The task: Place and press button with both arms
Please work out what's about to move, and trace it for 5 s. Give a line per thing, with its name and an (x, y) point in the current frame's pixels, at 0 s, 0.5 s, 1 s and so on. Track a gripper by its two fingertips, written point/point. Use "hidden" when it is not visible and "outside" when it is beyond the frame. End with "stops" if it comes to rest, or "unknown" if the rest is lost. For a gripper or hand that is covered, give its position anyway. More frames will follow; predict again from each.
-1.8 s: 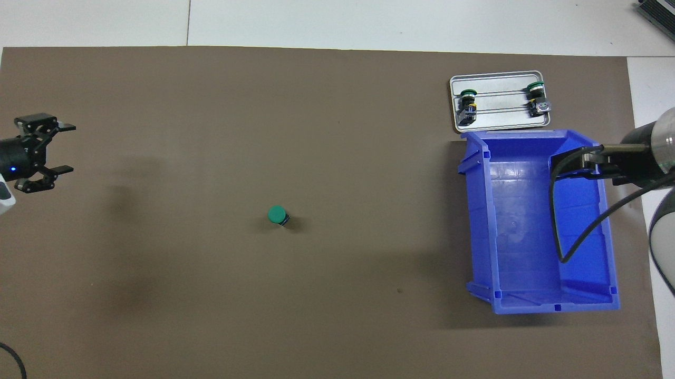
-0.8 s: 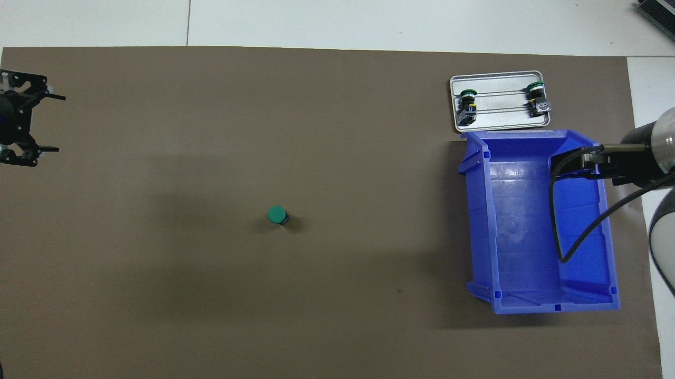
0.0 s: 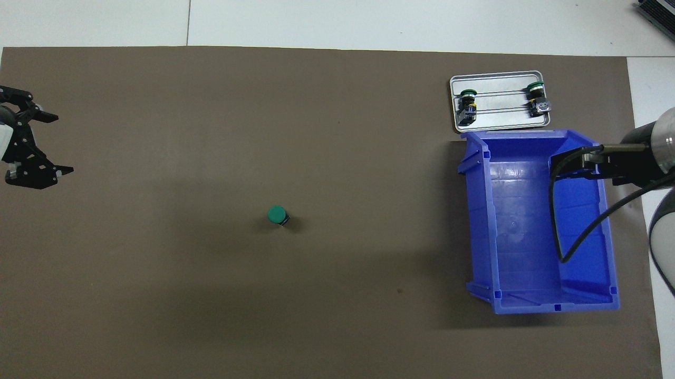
robot's left gripper: (64, 167)/(48, 119) (63, 165)/(29, 128) (66, 168)/(18, 144) (68, 168)/(15, 151) (70, 170)/(19, 155) (119, 170)/(108, 168) (181, 181)/(181, 181) (234, 203)/(233, 203) (259, 205)/(258, 205) (264, 204)/(263, 204) (273, 204)/(272, 204)

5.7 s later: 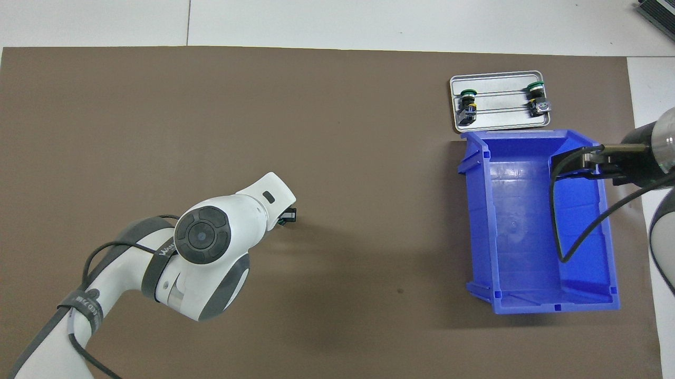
robot's left gripper: (276, 207)/(276, 207) (274, 208)/(274, 208) (232, 187)/(232, 187) (133, 174)/(133, 174) (84, 183)/(83, 183) (89, 186)/(50, 182) (83, 186)/(29, 182) (58, 191)/(3, 188) (75, 187)/(20, 182) (83, 189)/(29, 184) (83, 173)/(28, 168)
robot's right gripper: (614, 178)/(556, 174) (612, 178)/(554, 174) (607, 179)/(549, 174) (539, 179)/(485, 171) (428, 190)/(383, 175) (350, 197)/(312, 176) (308, 207)/(274, 189) (295, 211)/(263, 194) (297, 218)/(267, 202) (292, 217)/(276, 208) (306, 200)/(292, 193)

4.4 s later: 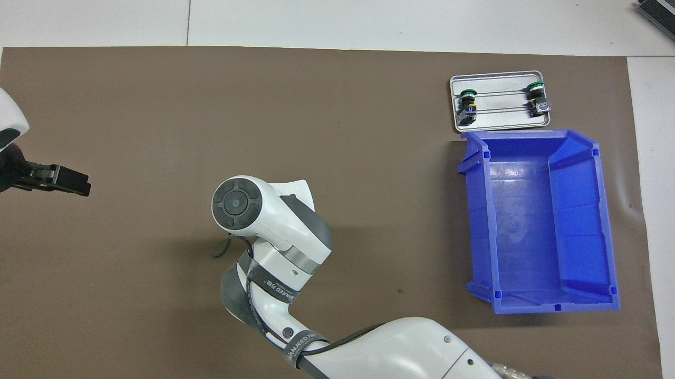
green push button: hidden hidden hidden hidden (535, 169) (520, 165) stops
robot's left gripper: (83, 188)/(29, 184) (82, 176)/(28, 171) (83, 169)/(28, 168) (83, 170)/(28, 170) (53, 172)/outside stops
robot's right gripper: (294, 218)/(274, 207) (297, 205)/(284, 197) (393, 175)/(377, 170) (496, 168)/(478, 167) (553, 167)/(537, 168) (530, 161)/(516, 162) (524, 159)/(511, 161) (526, 159)/(511, 162) (544, 154)/(509, 157) (566, 159)/(521, 155) (609, 160)/(554, 154)

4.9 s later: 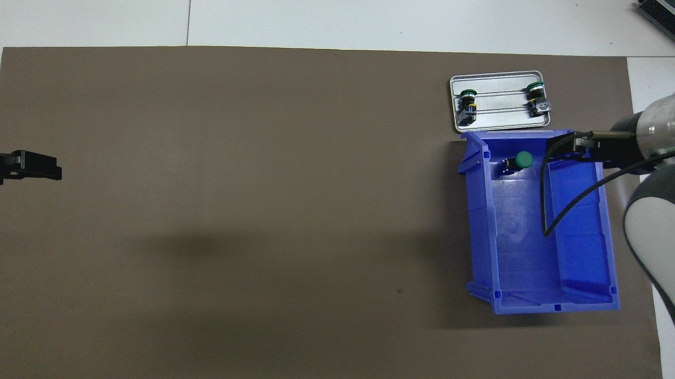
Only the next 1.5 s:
robot's right gripper: (604, 161)/(550, 156) (626, 167)/(568, 160) stops

